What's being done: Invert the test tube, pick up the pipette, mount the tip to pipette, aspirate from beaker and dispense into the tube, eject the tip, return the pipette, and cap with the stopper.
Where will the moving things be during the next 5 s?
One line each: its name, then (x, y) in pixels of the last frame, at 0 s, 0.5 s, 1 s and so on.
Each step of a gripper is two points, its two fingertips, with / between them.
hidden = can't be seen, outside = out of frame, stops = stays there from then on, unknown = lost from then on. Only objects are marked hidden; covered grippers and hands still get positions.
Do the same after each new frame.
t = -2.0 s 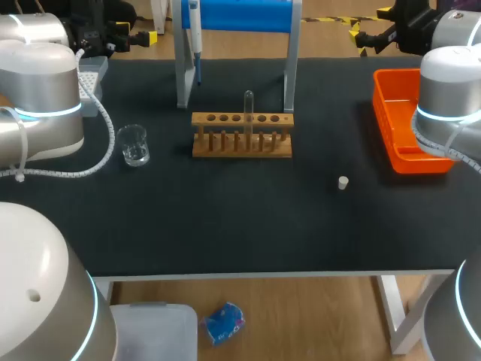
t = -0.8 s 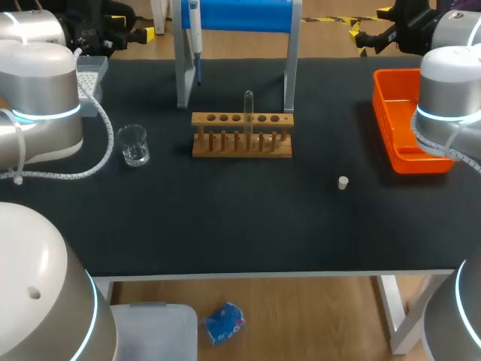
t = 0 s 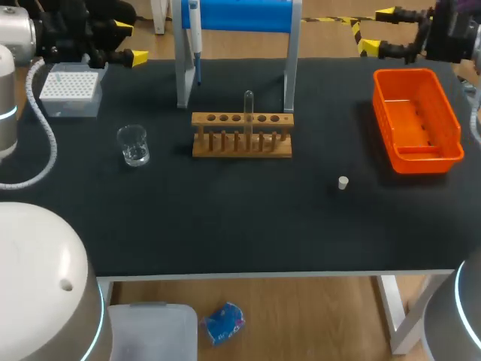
robot's left gripper: (133, 31)/(147, 53) (148, 48)/(158, 70) (178, 78)/(187, 101) (181, 82)/(190, 106) (194, 100)/(202, 124) (199, 103)/(207, 127) stops
robot's right gripper: (360, 42)/(371, 16) (351, 59)/(357, 32) (327, 88)/(326, 60) (324, 92)/(322, 65) (295, 106)/(293, 78) (273, 111)/(270, 85) (253, 115)/(249, 90) (241, 115)/(237, 95) (239, 113)/(236, 101) stops

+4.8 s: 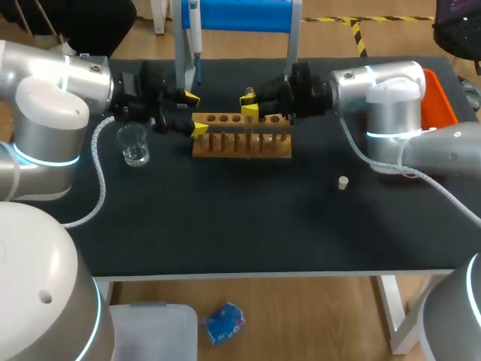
clear glass test tube: (249, 120) (250, 120) (250, 120) (250, 118) (250, 113) (248, 106) (248, 98) (253, 88) (264, 91) (273, 94) (277, 94)
robot's left gripper: (199, 103)/(207, 127) (199, 103)/(207, 127) (199, 103)/(207, 127) (199, 103)/(207, 127) (199, 103)/(207, 127) (199, 103)/(207, 127) (199, 103)/(207, 127) (200, 101)/(207, 126) (204, 88)/(208, 125) (212, 87)/(213, 128) (213, 90)/(211, 131)
robot's right gripper: (239, 110)/(238, 104) (240, 108)/(238, 102) (240, 104)/(239, 98) (239, 100)/(238, 94) (239, 94)/(238, 88) (238, 87)/(237, 81) (237, 80)/(236, 73) (244, 68)/(242, 62) (258, 65)/(256, 63) (265, 61)/(261, 61) (268, 62)/(265, 66)

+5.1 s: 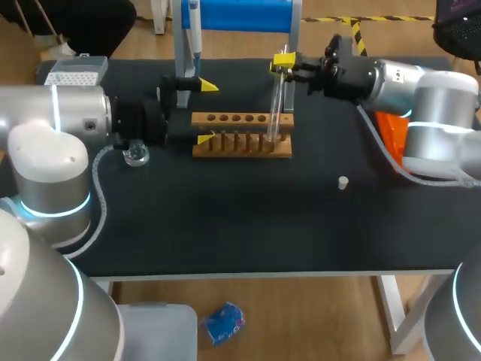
clear glass test tube: (278, 94) (281, 99) (282, 104) (271, 105) (262, 111) (258, 114) (256, 115) (255, 116) (242, 112) (233, 109) (228, 95)
robot's left gripper: (216, 92)/(213, 132) (221, 99)/(217, 128) (229, 99)/(227, 128) (253, 114)/(251, 146) (261, 113)/(258, 144) (263, 117)/(261, 139) (263, 123)/(262, 135) (263, 126)/(263, 133) (250, 112)/(250, 120) (243, 109)/(244, 118) (239, 89)/(241, 99)
robot's right gripper: (270, 59)/(267, 65) (274, 66)/(272, 74) (274, 74)/(273, 82) (262, 76)/(261, 84) (251, 83)/(249, 91) (246, 87)/(245, 94) (244, 88)/(243, 95) (245, 84)/(243, 95) (264, 74)/(259, 99) (278, 73)/(273, 89) (285, 93)/(284, 95)

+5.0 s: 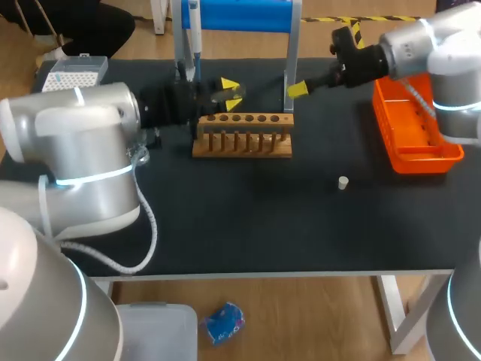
clear glass test tube: (228, 95) (239, 80) (247, 89) (249, 86) (251, 83) (252, 81) (253, 82) (252, 83) (251, 86) (250, 89) (250, 93)
robot's left gripper: (239, 89)/(241, 99) (240, 81)/(243, 90) (256, 73)/(259, 81) (259, 67)/(261, 74) (257, 63)/(259, 69) (260, 59)/(262, 65) (259, 63)/(261, 69) (258, 64)/(260, 70) (257, 67)/(259, 73) (256, 70)/(258, 76) (255, 74)/(257, 80)
robot's right gripper: (285, 93)/(284, 95) (285, 103)/(287, 89) (291, 114)/(289, 88) (307, 122)/(303, 92) (309, 127)/(303, 96) (298, 130)/(292, 101) (287, 128)/(283, 101) stops

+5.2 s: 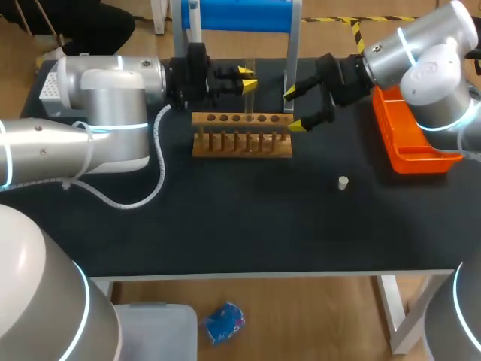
clear glass test tube: (250, 94) (250, 99) (248, 103) (249, 107) stops
robot's left gripper: (255, 76)/(257, 82) (255, 81)/(257, 86) (253, 85)/(255, 91) (254, 89)/(256, 94) (253, 92)/(255, 97) (235, 74)/(245, 95) (195, 66)/(210, 89) (176, 68)/(193, 93) (157, 63)/(175, 86) (126, 61)/(146, 82) (117, 55)/(138, 73)
robot's right gripper: (287, 129)/(283, 102) (287, 129)/(283, 102) (287, 129)/(283, 102) (287, 129)/(283, 102) (287, 129)/(283, 102) (287, 129)/(283, 102) (287, 129)/(283, 102) (286, 129)/(283, 102) (289, 130)/(284, 103) (298, 139)/(292, 111) (297, 143)/(290, 115)

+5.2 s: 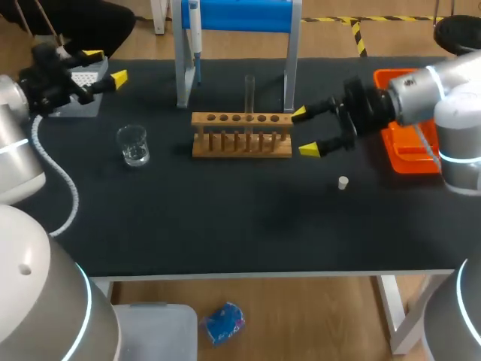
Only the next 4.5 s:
robot's left gripper: (102, 54)/(123, 72) (76, 59)/(98, 76) (71, 66)/(92, 82) (55, 67)/(79, 79) (45, 64)/(72, 73) (43, 66)/(70, 76) (41, 66)/(68, 76) (47, 69)/(62, 74) stops
robot's right gripper: (297, 151)/(288, 123) (298, 172)/(288, 144) (298, 186)/(288, 157) stops

